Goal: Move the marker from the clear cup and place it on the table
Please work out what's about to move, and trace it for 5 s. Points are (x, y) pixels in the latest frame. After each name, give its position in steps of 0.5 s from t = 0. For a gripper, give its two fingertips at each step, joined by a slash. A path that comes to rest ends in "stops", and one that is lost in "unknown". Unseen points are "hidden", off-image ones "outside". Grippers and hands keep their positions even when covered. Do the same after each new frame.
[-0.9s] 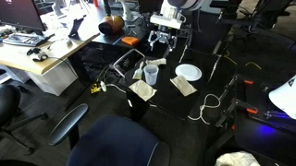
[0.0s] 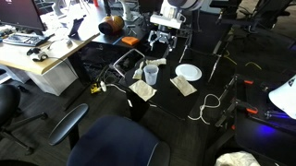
gripper: (166, 55)/(152, 50) (166, 55)/(152, 51) (166, 60)/(151, 56) (161, 65)/(152, 62) (158, 67)/(150, 64) (154, 68)/(149, 66) (152, 69)/(147, 68) (152, 72)/(148, 70) (153, 74)/(148, 73) (151, 75)/(148, 74) (151, 72)/(148, 71)

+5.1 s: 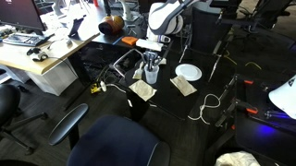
black and white marker: (150, 72) (152, 62) (157, 55) (167, 65) (173, 73) (174, 80) (174, 86) (171, 88) (169, 91) stops
gripper: (151, 71)/(148, 70) (152, 61)/(150, 61) (159, 55)/(156, 54) (170, 61)/(167, 60) (178, 73)/(175, 72) (180, 81)/(177, 81) (179, 87)/(176, 87) (176, 89)/(174, 89) (173, 90)/(170, 90) (176, 88)/(166, 90) (176, 81)/(163, 83)

